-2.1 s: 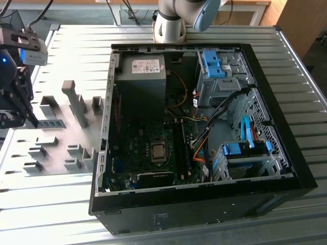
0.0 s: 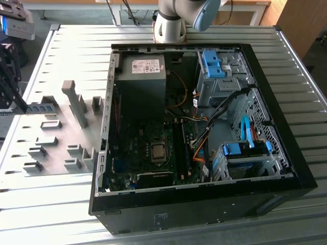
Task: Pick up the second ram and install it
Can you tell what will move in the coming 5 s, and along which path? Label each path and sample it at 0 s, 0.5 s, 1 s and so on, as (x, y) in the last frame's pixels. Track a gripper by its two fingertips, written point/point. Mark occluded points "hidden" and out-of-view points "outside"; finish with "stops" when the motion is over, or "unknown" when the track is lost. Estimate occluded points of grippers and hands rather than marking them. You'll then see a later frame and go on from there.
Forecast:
RAM stick: (26, 109) (23, 105) (20, 101) (18, 98) (14, 94) (11, 90) (7, 85) (4, 82) stops
black robot gripper: (22, 113)/(24, 110) (19, 109)/(20, 106) (16, 105)/(17, 102) (13, 102)/(14, 99) (10, 98)/(11, 95) (7, 93)/(8, 91) (3, 89)/(4, 86) (1, 86)/(1, 83) stops

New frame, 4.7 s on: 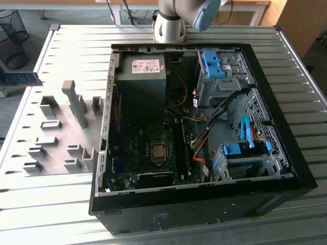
RAM stick: (3, 80) (5, 80) (6, 79) (8, 79) (9, 79) (11, 79) (13, 79) (15, 79) (17, 79) (19, 79) (22, 79)
black robot gripper: (0, 83)/(1, 81) (2, 83)/(3, 81) (3, 83)/(4, 81) (5, 83)/(6, 81) (6, 83)/(7, 81) (8, 83)/(9, 80) (10, 83)/(11, 80) (13, 83)/(14, 80) (15, 83)/(16, 80) (17, 83)/(18, 80) (19, 82)/(20, 80)

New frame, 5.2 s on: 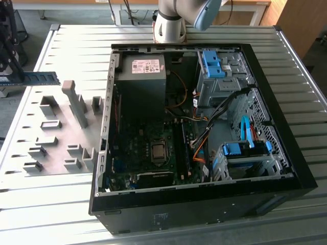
RAM stick: (22, 79) (25, 79) (27, 79) (29, 79) (31, 78) (33, 78) (35, 78) (38, 78) (41, 78) stops
black robot gripper: (20, 82)/(21, 80) (22, 82)/(23, 80) (24, 82)/(25, 80) (26, 82)/(27, 80) (28, 82)/(29, 80) (31, 82)/(32, 80) (33, 82)/(34, 80) (36, 82)/(37, 79) (38, 82)/(39, 79) stops

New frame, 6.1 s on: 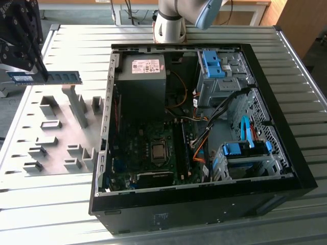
RAM stick: (45, 78) (48, 78) (49, 78) (50, 78) (52, 78) (54, 78) (55, 78) (57, 78) (58, 78) (59, 77) (61, 77)
black robot gripper: (43, 82)/(44, 79) (46, 82)/(47, 79) (47, 82)/(48, 79) (48, 81)/(49, 79) (50, 81)/(51, 79) (52, 81)/(53, 79) (53, 81)/(54, 79) (55, 81)/(56, 79) (56, 81)/(57, 79) (57, 81)/(58, 79) (59, 81)/(60, 79)

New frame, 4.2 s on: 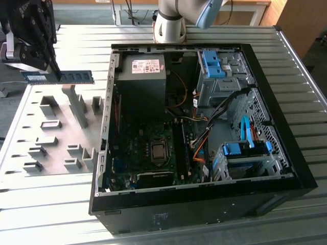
RAM stick: (58, 78) (60, 77) (61, 77) (63, 77) (65, 77) (66, 77) (67, 77) (69, 77) (70, 77) (72, 77) (73, 77)
black robot gripper: (56, 81)/(57, 79) (58, 81)/(59, 79) (59, 81)/(60, 79) (61, 81)/(62, 79) (63, 81)/(64, 78) (64, 81)/(65, 78) (65, 81)/(66, 78) (67, 81)/(68, 78) (68, 81)/(69, 78) (70, 81)/(71, 78) (71, 81)/(72, 78)

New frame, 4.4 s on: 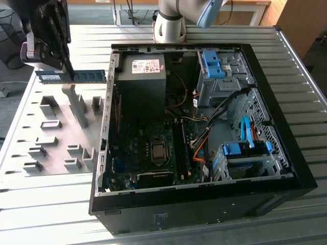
RAM stick: (72, 77) (73, 77) (75, 77) (76, 77) (78, 77) (79, 77) (81, 77) (83, 76) (85, 76) (86, 76) (88, 76)
black robot gripper: (69, 81)/(71, 78) (71, 81)/(72, 78) (73, 81)/(74, 78) (74, 80)/(75, 78) (76, 80)/(77, 78) (78, 80)/(79, 78) (79, 80)/(80, 78) (81, 80)/(82, 78) (83, 80)/(84, 78) (85, 80)/(86, 78) (87, 80)/(88, 78)

